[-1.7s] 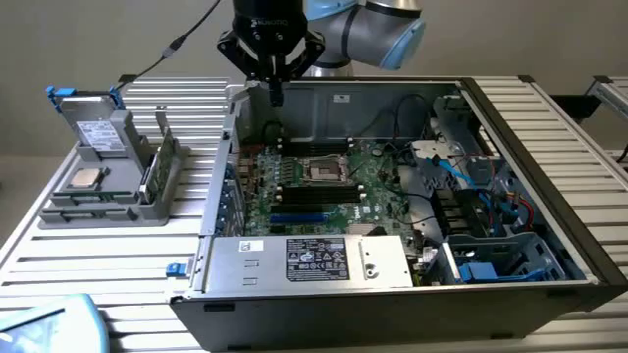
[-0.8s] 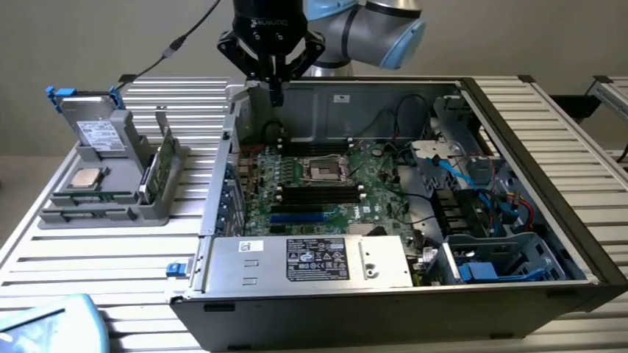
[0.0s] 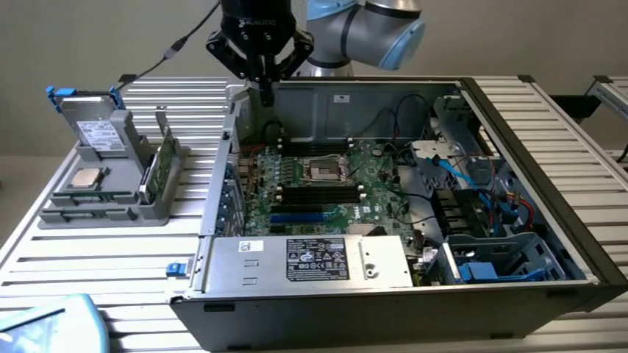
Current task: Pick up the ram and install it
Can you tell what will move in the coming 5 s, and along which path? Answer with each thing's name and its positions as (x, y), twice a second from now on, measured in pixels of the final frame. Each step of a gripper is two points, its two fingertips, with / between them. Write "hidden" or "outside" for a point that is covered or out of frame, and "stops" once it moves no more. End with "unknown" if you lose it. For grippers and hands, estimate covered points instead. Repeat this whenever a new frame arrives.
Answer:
gripper: (269, 101)/(268, 101) (252, 101)/(252, 101) (235, 101)/(235, 101) (216, 102)/(216, 102) (199, 102)/(199, 102) (182, 102)/(182, 102) (166, 103)/(166, 103) (150, 105)/(149, 105) (133, 107)/(133, 107) (117, 109)/(116, 109) (99, 111)/(99, 111)

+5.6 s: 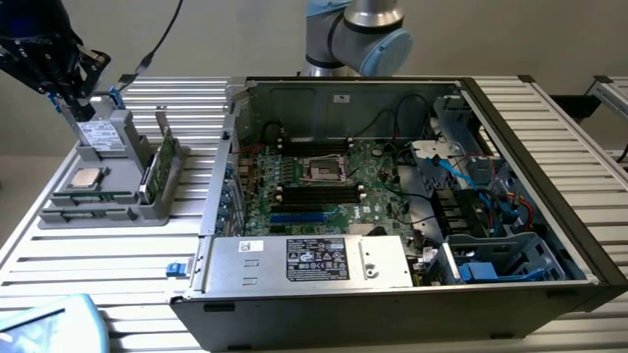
gripper: (86, 115)/(86, 115) (80, 118)/(80, 118) (76, 121)/(76, 121) (73, 124)/(73, 124) (70, 126)/(70, 126) (67, 129)/(67, 129) (63, 132)/(63, 132) (62, 138)/(62, 138) (61, 143)/(61, 143) (60, 149)/(60, 149) (60, 153)/(59, 153)

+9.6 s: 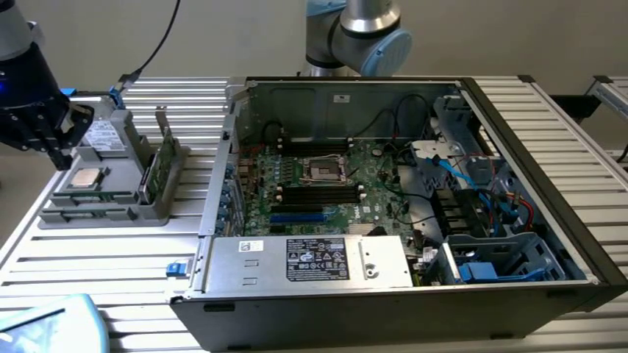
gripper: (64, 163)/(64, 163) (64, 164)/(64, 164) (63, 166)/(63, 166) (63, 167)/(63, 167) (64, 168)/(64, 169) (65, 171)/(65, 171) (67, 173)/(66, 173) (69, 173)/(69, 173) (71, 173)/(71, 174) (73, 176)/(73, 176) (75, 179)/(75, 179)

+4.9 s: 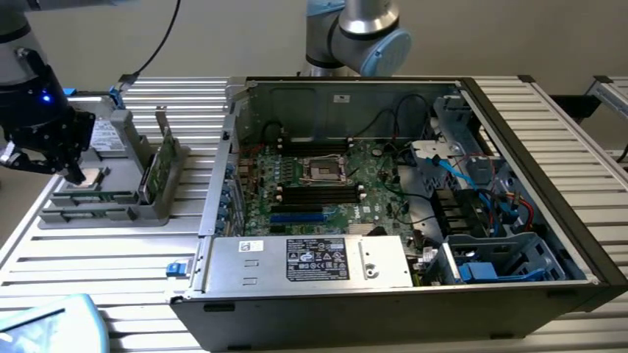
gripper: (75, 178)/(75, 178) (77, 181)/(77, 181) (79, 183)/(79, 183) (80, 185)/(80, 185) (79, 186)/(79, 186) (78, 186)/(78, 186) (77, 185)/(77, 185) (78, 184)/(76, 187) (81, 180)/(72, 192) (79, 183)/(71, 196) (81, 187)/(73, 200)

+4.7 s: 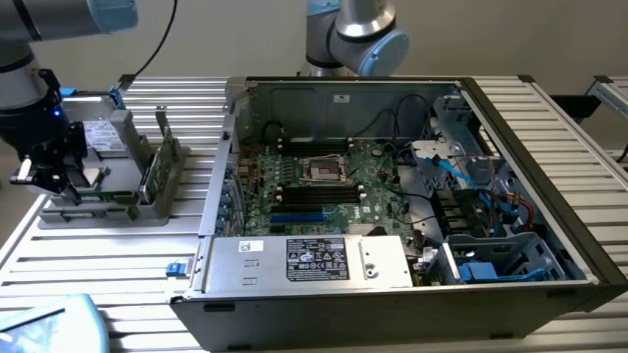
gripper: (80, 185)/(71, 197) (81, 189)/(74, 201) (83, 193)/(78, 205) (84, 195)/(80, 207) (86, 198)/(82, 210) (87, 202)/(84, 214) (89, 205)/(86, 217) stops

